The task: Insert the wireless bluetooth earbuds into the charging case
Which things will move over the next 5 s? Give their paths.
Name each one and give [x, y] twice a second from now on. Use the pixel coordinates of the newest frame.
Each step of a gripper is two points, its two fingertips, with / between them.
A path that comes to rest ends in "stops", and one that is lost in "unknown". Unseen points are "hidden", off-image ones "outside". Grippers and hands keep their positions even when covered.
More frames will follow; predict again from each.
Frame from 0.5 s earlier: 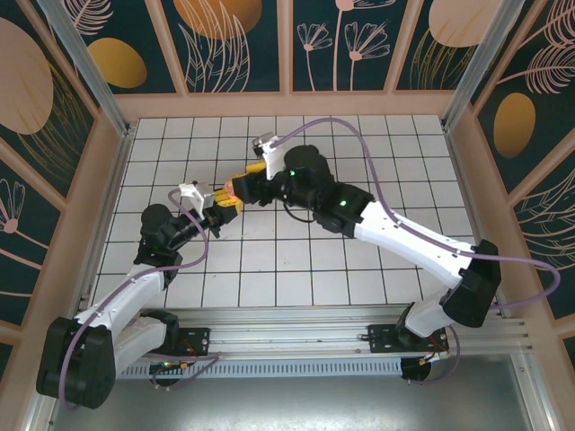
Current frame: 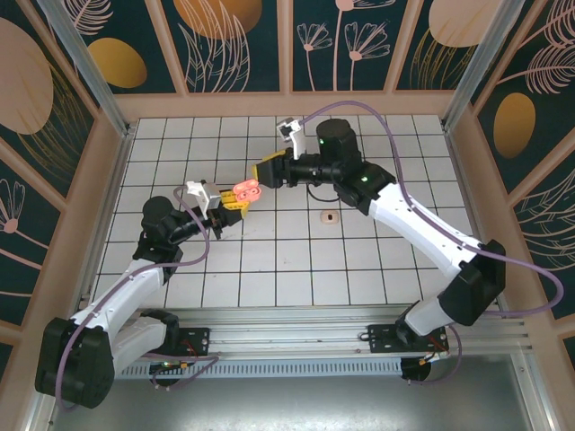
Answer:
pink earbud charging case: [247, 191] [247, 191] [248, 191] [249, 191] [249, 192] [252, 194] [280, 199] [290, 206] [291, 215] [291, 220] [289, 220]
robot's left gripper: [245, 197]/[248, 202] [247, 200]/[250, 204] [247, 199]/[249, 203] [247, 196]/[249, 201] [247, 197]/[249, 201] [248, 196]/[250, 201] [272, 196]/[274, 197] [288, 215]/[291, 214] [290, 220]/[294, 218] [285, 225]/[293, 221] [273, 222]/[287, 218]
robot's right gripper: [253, 170]/[264, 163] [244, 183]/[252, 177] [250, 188]/[256, 184] [261, 178]/[270, 174] [243, 184]/[250, 180] [262, 182]/[267, 178] [329, 179]/[341, 186] [336, 185]/[347, 192] stops

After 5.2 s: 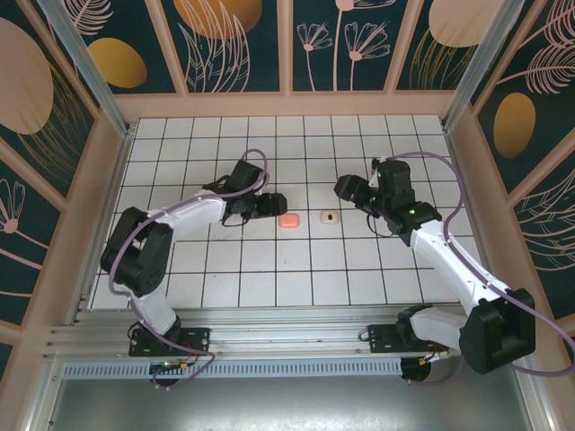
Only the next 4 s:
robot's left gripper: [263, 211]/[283, 208] [170, 190]/[203, 182] [136, 231]/[167, 217] [129, 210]/[162, 198] [135, 199]/[168, 191] [132, 201]/[164, 191] [138, 203]/[170, 194] [151, 200]/[183, 194] [155, 198]/[186, 193]
robot's right gripper: [339, 185]/[355, 194] [369, 196]/[399, 203] [391, 201]/[422, 208] [384, 200]/[414, 203] [385, 194]/[414, 196] stops

